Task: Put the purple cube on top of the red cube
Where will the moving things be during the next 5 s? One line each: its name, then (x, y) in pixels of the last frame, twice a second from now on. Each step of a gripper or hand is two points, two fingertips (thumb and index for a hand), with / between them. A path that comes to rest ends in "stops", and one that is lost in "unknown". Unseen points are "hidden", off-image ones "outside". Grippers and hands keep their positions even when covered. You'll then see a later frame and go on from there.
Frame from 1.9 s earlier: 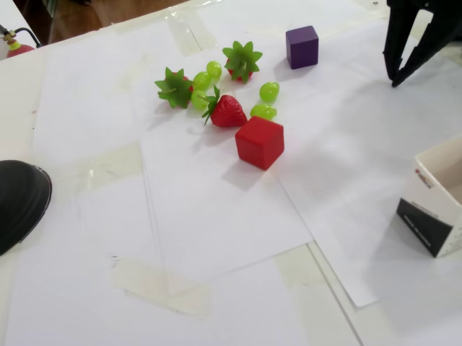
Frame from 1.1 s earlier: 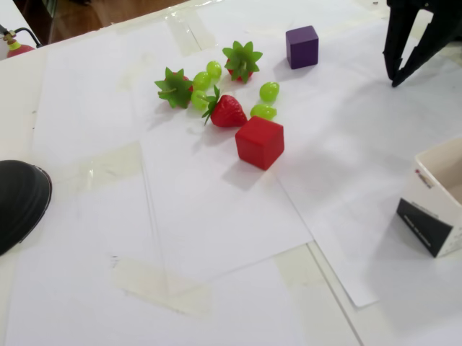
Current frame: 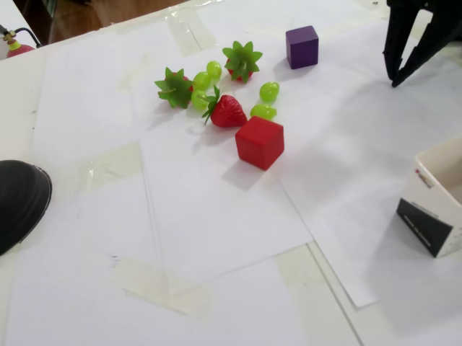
black robot gripper: (391, 79)/(394, 86) (376, 31)/(378, 39) outside outside outside (305, 5)/(310, 15) (296, 12)/(308, 33) (298, 18)/(313, 44) (297, 28)/(312, 58) (295, 34)/(307, 64) (297, 41)/(309, 69)

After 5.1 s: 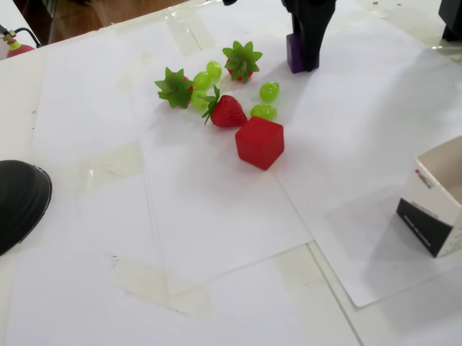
purple cube: (302, 51) (303, 45) (281, 25) (250, 27) (251, 69) (250, 95) (252, 107) (255, 115) stops
black robot gripper: (297, 43)/(309, 71) (298, 36)/(311, 64) (275, 16)/(292, 43) (240, 19)/(265, 46) (234, 58)/(272, 88) (230, 84)/(273, 115) (231, 95)/(273, 125) (234, 103)/(275, 133) (226, 102)/(281, 138) (222, 102)/(285, 142) outside

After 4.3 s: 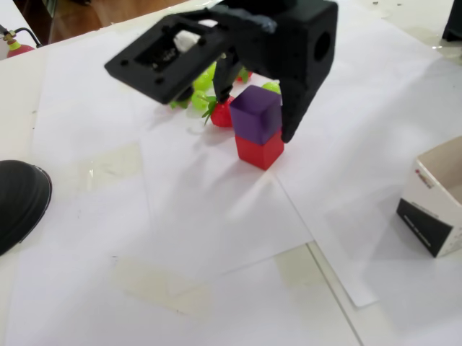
purple cube: (256, 115) (256, 115) (256, 115) (256, 115) (256, 115) (256, 115) (267, 111) (230, 121) (239, 134) (248, 146) (248, 146)
red cube: (260, 143) (260, 143) (260, 143) (260, 143) (260, 143) (260, 143) (263, 140) (277, 147) hidden hidden hidden
black robot gripper: (222, 102)/(285, 142) outside outside outside (356, 7)/(357, 15) (355, 9)/(357, 17) outside outside outside (382, 21)/(383, 28) (381, 21)/(382, 29)
human hand: outside outside outside outside outside (395, 24)/(358, 13) (280, 164)/(243, 153) (231, 157)/(190, 134) outside outside outside

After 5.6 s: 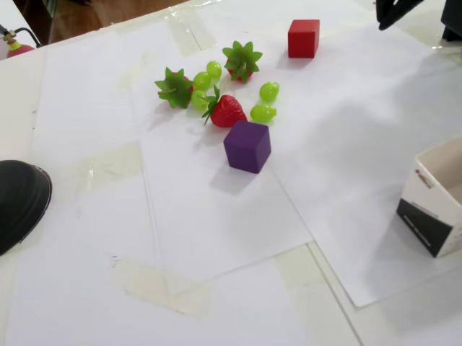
black robot gripper: (380, 22)/(381, 30) (340, 22)/(342, 30) (299, 22)/(303, 31) (259, 22)/(264, 31) (250, 63)/(256, 71) (219, 91)/(267, 107) (209, 112)/(274, 136) (212, 124)/(275, 150) (213, 132)/(276, 155) (215, 140)/(277, 161) (227, 145)/(275, 162)

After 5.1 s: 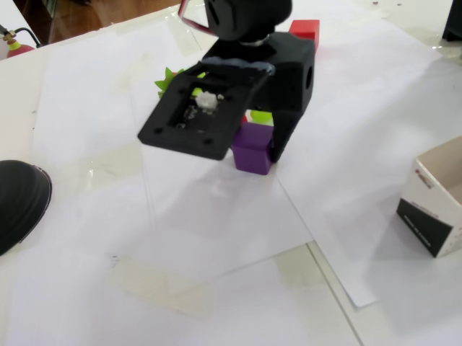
purple cube: (253, 148) (259, 83) (265, 18) (280, 4) (289, 2) (300, 3) (301, 8) (303, 9) (300, 13) stops
black robot gripper: (230, 146)/(274, 162) (241, 80)/(280, 98) (251, 13)/(285, 33) (270, 0)/(296, 20) (281, 0)/(302, 16) (293, 0)/(313, 19) (294, 0)/(312, 25) (297, 0)/(314, 25) (293, 4)/(310, 30) stops

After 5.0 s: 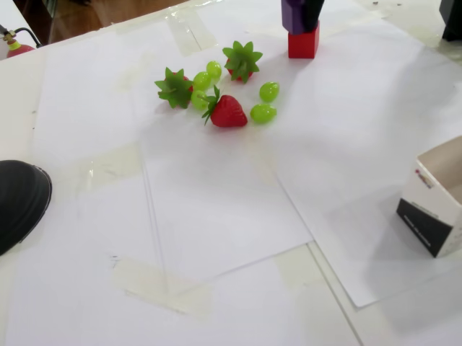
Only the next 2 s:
purple cube: (300, 14) (252, 57) stops
toy strawberry: (242, 62) (217, 73) stops
green grape: (214, 71) (206, 71) stops
black robot gripper: (293, 4)/(309, 31) (300, 21)/(319, 42) (266, 32)/(295, 54) (226, 43)/(273, 71) (218, 45)/(268, 74)

